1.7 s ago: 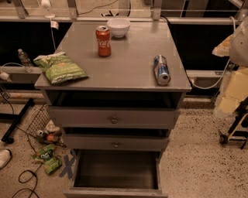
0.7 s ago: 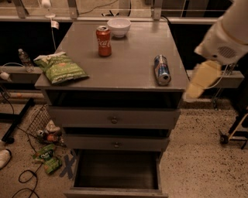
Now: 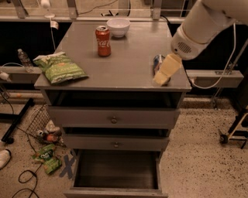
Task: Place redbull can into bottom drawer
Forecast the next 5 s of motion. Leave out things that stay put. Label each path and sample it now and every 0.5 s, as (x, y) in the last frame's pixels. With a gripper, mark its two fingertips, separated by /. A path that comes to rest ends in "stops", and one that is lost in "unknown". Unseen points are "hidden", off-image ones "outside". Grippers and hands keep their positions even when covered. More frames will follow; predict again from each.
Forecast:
blue and silver Red Bull can: (162, 70) (162, 70) (162, 70) (161, 70) (160, 71) (155, 68) (152, 67) (144, 79) (145, 86) (148, 97) (152, 116)
robot gripper with yellow fingers: (158, 84)/(155, 79) (150, 80)/(150, 75) (142, 77)/(146, 72) (144, 77)/(156, 70) (149, 78)/(162, 70) (149, 74)/(156, 66) (147, 73)/(151, 63) (144, 88)/(144, 75) (145, 95)/(144, 81) (149, 106)/(146, 91) (155, 124)/(148, 108)

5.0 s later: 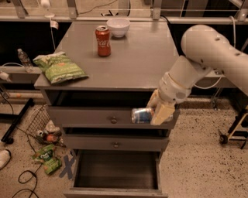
blue and silver Red Bull can: (152, 116) (150, 125) (150, 133) (144, 149) (141, 157) (138, 160) (136, 163) (133, 167) (129, 169) (126, 171) (125, 172)
robot gripper with yellow fingers: (155, 124)/(148, 108) (154, 133)/(148, 116) (155, 142)/(148, 125) (150, 157)/(145, 140) (146, 165)/(142, 149) (143, 169)/(139, 153) (140, 171)/(137, 156) (137, 174)/(134, 160) (133, 176)/(131, 162) (129, 177)/(128, 164) (128, 178)/(127, 165)

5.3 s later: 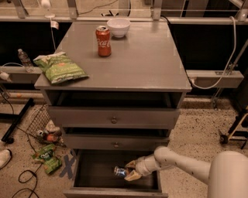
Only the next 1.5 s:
blue and silver Red Bull can: (124, 172) (124, 173) (124, 172) (120, 179)
robot gripper with yellow fingers: (127, 179)/(126, 166) (126, 179)/(126, 166) (126, 179)/(125, 166) (128, 188)/(127, 160)

